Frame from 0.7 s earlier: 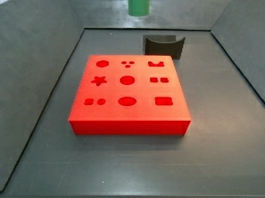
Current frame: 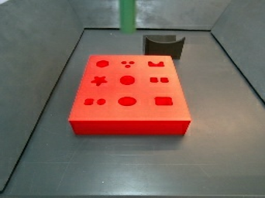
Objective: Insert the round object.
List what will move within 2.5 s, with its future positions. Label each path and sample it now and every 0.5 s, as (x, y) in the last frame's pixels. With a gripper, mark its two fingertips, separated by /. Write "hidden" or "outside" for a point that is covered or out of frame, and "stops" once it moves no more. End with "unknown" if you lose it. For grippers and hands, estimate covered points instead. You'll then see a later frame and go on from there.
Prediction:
green cylinder peg: (128, 8) (128, 29) (128, 50) (126, 62) (126, 70) (131, 79)
gripper: outside (134, 29)/(115, 31) (137, 45)/(118, 46) (134, 56)/(117, 57) (134, 64)/(117, 64) (139, 76)/(123, 75)

